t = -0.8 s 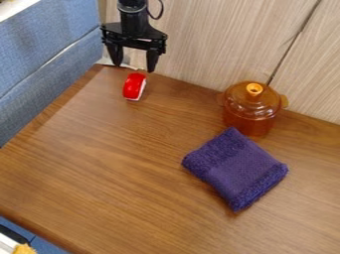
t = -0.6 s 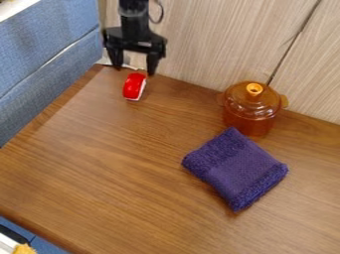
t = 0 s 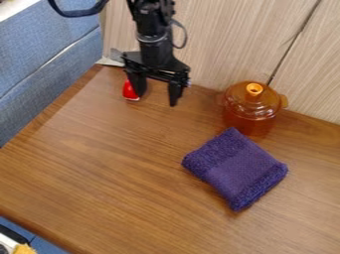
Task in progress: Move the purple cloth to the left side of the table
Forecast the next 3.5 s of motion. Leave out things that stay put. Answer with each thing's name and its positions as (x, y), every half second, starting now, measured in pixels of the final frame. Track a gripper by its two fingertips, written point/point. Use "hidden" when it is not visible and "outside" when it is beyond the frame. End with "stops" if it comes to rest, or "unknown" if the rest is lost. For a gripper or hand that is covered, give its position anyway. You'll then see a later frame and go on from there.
purple cloth: (235, 168) (235, 167) (231, 167) (227, 166) (224, 165) (168, 146) (132, 136) (116, 134)
robot gripper: (140, 97)/(173, 106) (190, 113)/(222, 131) (199, 126)/(230, 146) (209, 139)/(239, 161) (219, 152)/(247, 176) (162, 134)/(192, 148) (124, 126)/(155, 133) (106, 123)/(139, 129)

